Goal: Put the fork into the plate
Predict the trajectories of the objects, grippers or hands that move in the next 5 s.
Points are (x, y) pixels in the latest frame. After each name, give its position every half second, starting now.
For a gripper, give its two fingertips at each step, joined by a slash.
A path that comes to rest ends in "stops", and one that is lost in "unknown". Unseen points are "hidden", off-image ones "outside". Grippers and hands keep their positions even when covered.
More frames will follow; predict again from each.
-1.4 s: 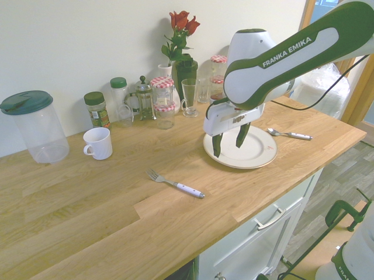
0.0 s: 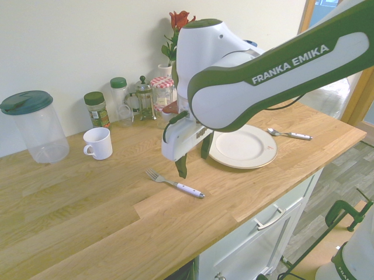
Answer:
fork with white handle: (175, 184) (175, 184) (175, 184) (175, 184) (175, 184) (177, 182) (195, 167) (214, 153) (228, 143) (231, 145) (232, 146)
robot gripper: (183, 178)/(204, 159) (179, 192)/(199, 174) (179, 195)/(197, 178) (179, 196)/(190, 184) (183, 192)/(188, 186) (183, 191)/(189, 185) (201, 175)/(206, 170) (219, 158)/(223, 155) (232, 148)/(237, 145) (236, 152)/(240, 149) (237, 152)/(242, 149)

